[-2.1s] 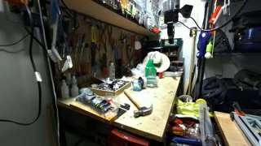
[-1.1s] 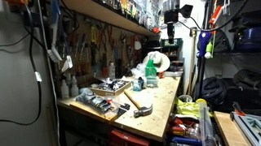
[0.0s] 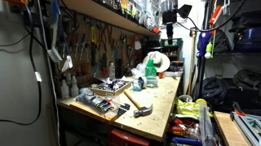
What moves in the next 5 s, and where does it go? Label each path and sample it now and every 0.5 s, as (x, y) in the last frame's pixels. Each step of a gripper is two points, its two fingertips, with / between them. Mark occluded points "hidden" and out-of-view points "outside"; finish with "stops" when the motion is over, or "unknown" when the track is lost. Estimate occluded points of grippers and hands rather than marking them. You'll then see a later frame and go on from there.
gripper: (171, 45)/(171, 45) (173, 49)/(175, 49) (184, 57)/(187, 59) (204, 65)/(204, 69) (211, 70)/(206, 76) (212, 71)/(206, 78) (209, 72)/(204, 78) (215, 78)/(210, 81) (218, 83)/(214, 85) (220, 92)/(217, 93) (222, 99)/(221, 100)

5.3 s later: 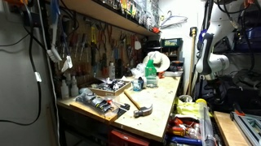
tool-filled workbench drawer: (188, 122) (188, 122) (188, 122) (188, 122) (188, 122) (187, 122) (182, 121) (173, 119) (166, 117) (161, 116) (160, 116)
gripper: (220, 103)/(220, 103) (222, 106)/(222, 106) (221, 106)/(221, 106) (218, 110)/(218, 110) (213, 111)/(213, 111) (213, 112)/(213, 112) (206, 111)/(206, 111) (197, 109)/(197, 109) (191, 108)/(191, 109) (186, 107)/(186, 108) (185, 107)/(185, 107)

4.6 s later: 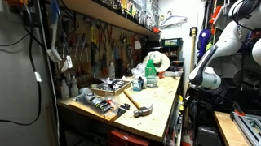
tool-filled workbench drawer: (160, 116) (160, 116) (160, 116) (158, 116) (155, 115) stops
gripper: (185, 107)/(185, 107) (185, 107)/(185, 107) (185, 108)/(185, 108) (183, 108)/(183, 108) (181, 107)/(181, 107) (180, 107)/(179, 107) (179, 107)/(179, 107) (179, 107)/(179, 107) (179, 107)/(179, 107) (179, 105)/(179, 105) (177, 99)/(177, 99)

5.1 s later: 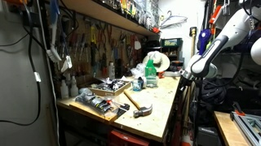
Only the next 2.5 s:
gripper: (178, 98)/(178, 98) (180, 95)/(180, 95) (189, 90)/(189, 90) (187, 77)/(188, 78) (183, 70)/(183, 72) (177, 66)/(175, 67)

